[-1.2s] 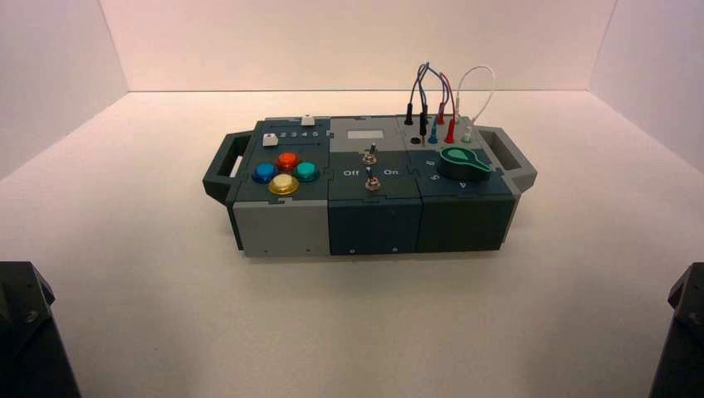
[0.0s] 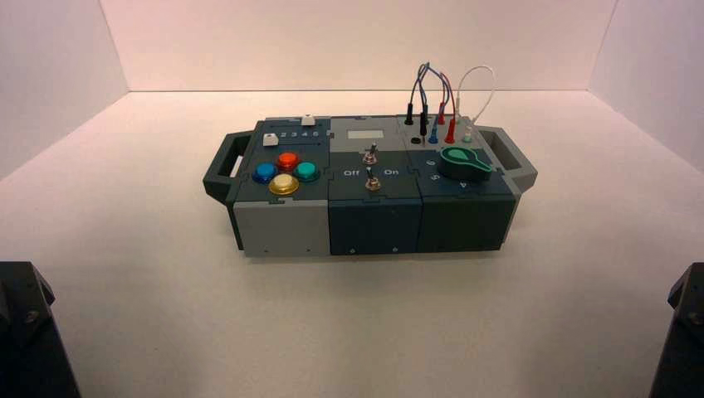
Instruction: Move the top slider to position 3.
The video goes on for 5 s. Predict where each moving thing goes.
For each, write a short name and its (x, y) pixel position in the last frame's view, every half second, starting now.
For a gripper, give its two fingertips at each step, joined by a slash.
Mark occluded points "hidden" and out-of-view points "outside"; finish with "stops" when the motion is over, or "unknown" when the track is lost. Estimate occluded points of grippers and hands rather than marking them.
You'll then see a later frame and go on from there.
robot's left gripper: outside outside outside (217, 9)/(217, 9) (302, 52)/(302, 52) (318, 85)/(318, 85) (331, 101)/(331, 101) (324, 106)/(324, 106) (320, 107)/(320, 107) (320, 111)/(320, 111) (318, 116)/(318, 116)
robot's right gripper: outside outside outside outside (508, 26)/(508, 26) (489, 36)/(489, 36) (488, 34)/(488, 34) stops

